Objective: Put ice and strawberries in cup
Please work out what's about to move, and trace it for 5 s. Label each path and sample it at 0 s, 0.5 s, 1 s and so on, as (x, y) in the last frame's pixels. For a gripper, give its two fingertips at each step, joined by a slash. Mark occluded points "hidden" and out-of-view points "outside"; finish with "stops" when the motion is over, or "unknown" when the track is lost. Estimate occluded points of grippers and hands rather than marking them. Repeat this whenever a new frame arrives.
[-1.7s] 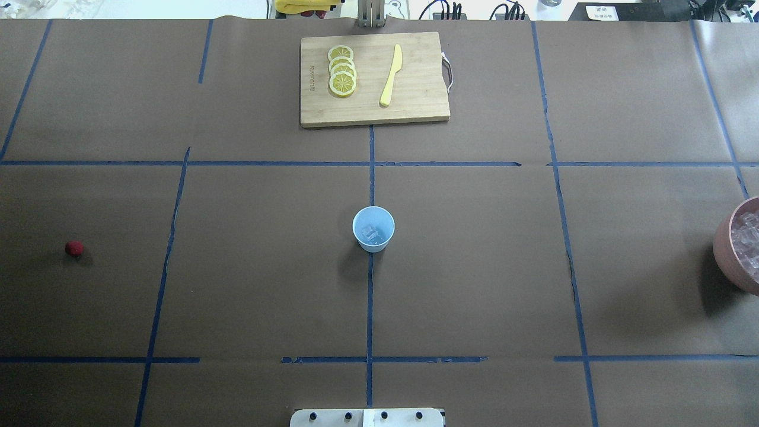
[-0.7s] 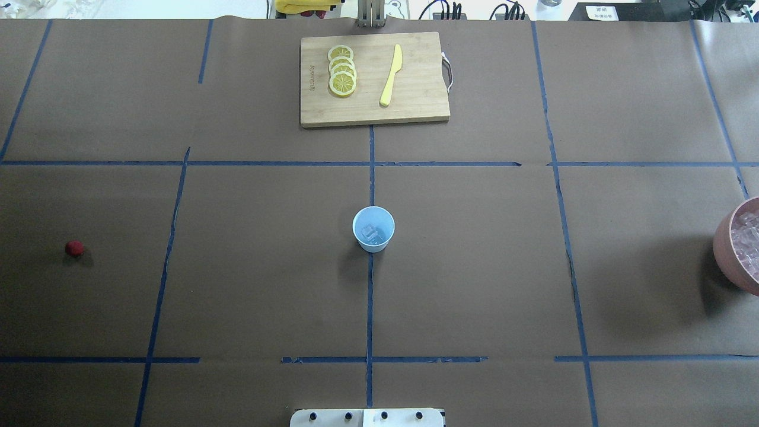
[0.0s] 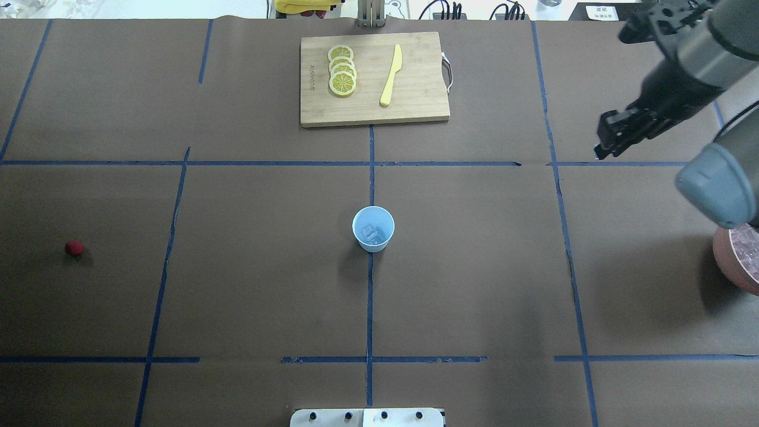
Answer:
clear ice cube: (610, 152) (432, 194) (391, 208) (373, 217) (371, 226) stops
robot's left gripper: outside outside outside outside outside outside outside outside (9, 234)/(59, 227) (48, 244)/(94, 237) (50, 246)/(95, 239)
robot's right gripper: (592, 157)/(603, 155) (416, 197)/(429, 196) (363, 216)/(375, 215) (362, 219)/(374, 218) (362, 223)/(382, 221) (352, 216)/(402, 214) (413, 180)/(466, 177) (506, 147)/(558, 140) (600, 136)/(650, 125) (619, 138)/(669, 127) (619, 139)/(669, 128)

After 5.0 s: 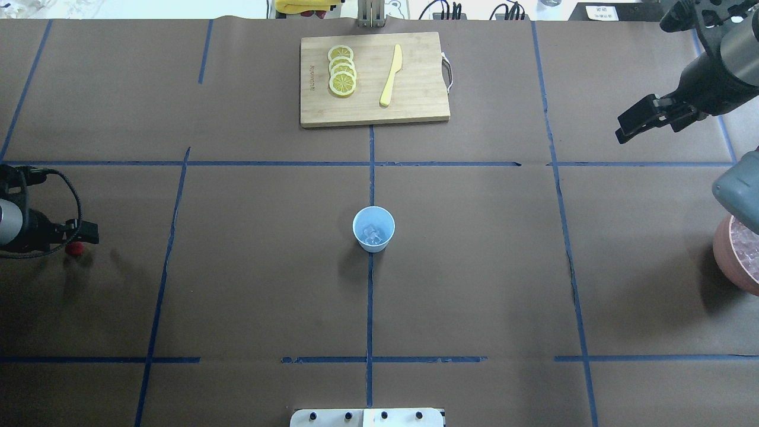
red strawberry: (75, 248) (75, 248) (75, 248) (75, 248) (75, 248) (78, 249) (85, 249) (140, 236) (213, 218) (303, 209) (369, 206)
robot's left gripper: (50, 246)/(95, 239) (52, 245)/(97, 239) (54, 246)/(97, 240) (57, 246)/(96, 240) (61, 246)/(94, 241) (65, 246)/(91, 242) (76, 243)/(91, 241) (105, 234)/(121, 231) (205, 214)/(222, 210) (318, 199)/(335, 194) (361, 206)/(377, 203)
robot's right gripper: (619, 139)/(669, 128) (619, 139)/(670, 128) (619, 138)/(670, 127) (619, 138)/(669, 127) (618, 137)/(669, 127) (618, 137)/(668, 126) (617, 136)/(668, 126) (638, 134)/(689, 125) (714, 143)/outside outside outside

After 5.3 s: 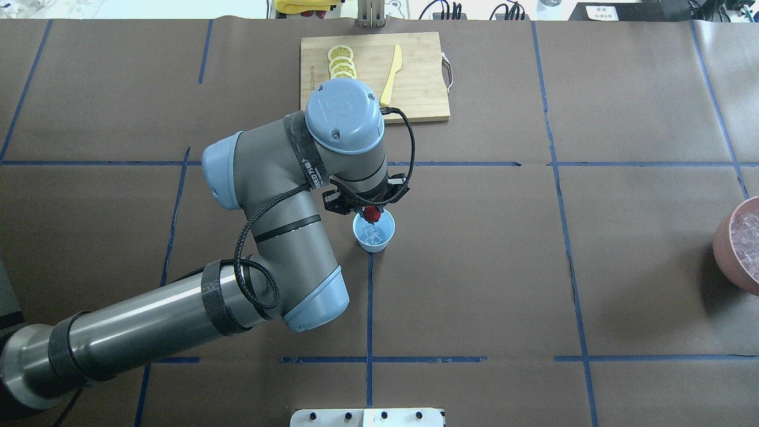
robot's left gripper: (363, 214)/(378, 211) (362, 224)/(377, 221) (347, 224)/(390, 216) (316, 196)/(364, 189) (189, 163)/(241, 166) (38, 135)/(90, 147) outside outside outside outside outside

